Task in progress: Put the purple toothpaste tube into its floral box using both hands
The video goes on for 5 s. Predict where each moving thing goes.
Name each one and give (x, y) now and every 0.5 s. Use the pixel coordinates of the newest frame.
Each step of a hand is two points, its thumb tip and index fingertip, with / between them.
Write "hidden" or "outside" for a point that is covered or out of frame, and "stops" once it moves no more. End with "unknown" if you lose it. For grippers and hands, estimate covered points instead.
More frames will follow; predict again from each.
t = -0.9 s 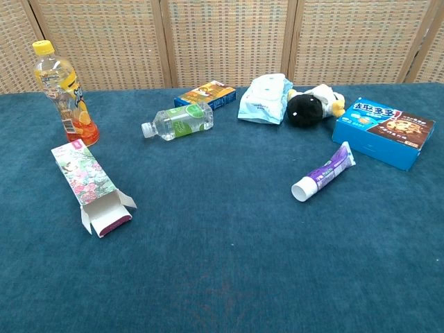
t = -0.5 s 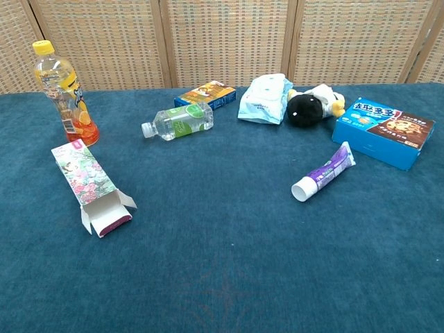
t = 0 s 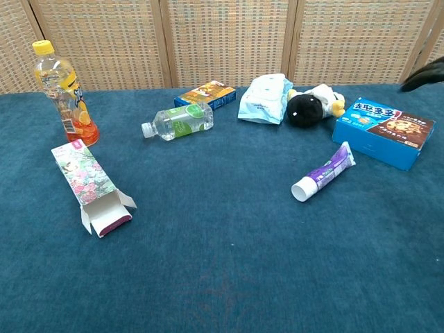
purple toothpaste tube: (324, 173) (324, 173) (326, 174) (334, 177) (344, 172) (386, 135) (421, 124) (441, 117) (443, 116) (441, 83) (420, 5)
floral toothpaste box: (89, 183) (89, 183) (89, 183) (89, 183) (89, 183) (89, 183) (89, 183) (89, 183) (85, 188) (119, 140) (205, 103)
left robot hand: outside outside outside outside outside (0, 101)/(8, 59) (43, 156)/(95, 116) (66, 189)/(136, 155) (70, 200)/(113, 186) (116, 160)/(142, 121) (207, 121)/(216, 76)
right robot hand: (443, 128)/(401, 89) (369, 179)/(319, 147) (347, 185)/(306, 164) (348, 185)/(323, 173) (350, 178)/(334, 166) (392, 141)/(377, 128) (429, 132)/(419, 114) (443, 126)/(441, 106) outside (443, 87)/(443, 67) outside

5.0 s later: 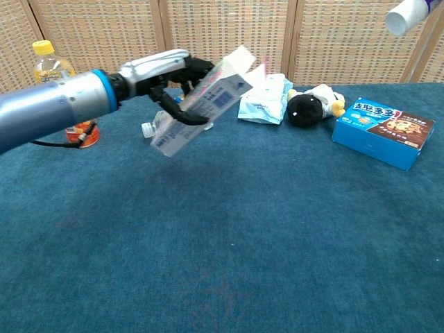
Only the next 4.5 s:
purple toothpaste tube: (420, 5) (388, 2) (372, 7) (366, 24) hidden hidden hidden hidden hidden hidden
floral toothpaste box: (205, 103) (260, 104) (310, 98) (325, 91) (338, 75) (339, 71) (264, 84) (208, 123) (178, 160) (184, 179)
left robot hand: (207, 121)/(216, 76) (263, 118)/(269, 74) (314, 109)/(314, 68) (331, 101)/(323, 66) (354, 77)/(339, 41) (354, 74)/(337, 35) (264, 102)/(275, 53) (207, 142)/(229, 98) (175, 172)/(210, 131) (178, 181)/(223, 141)

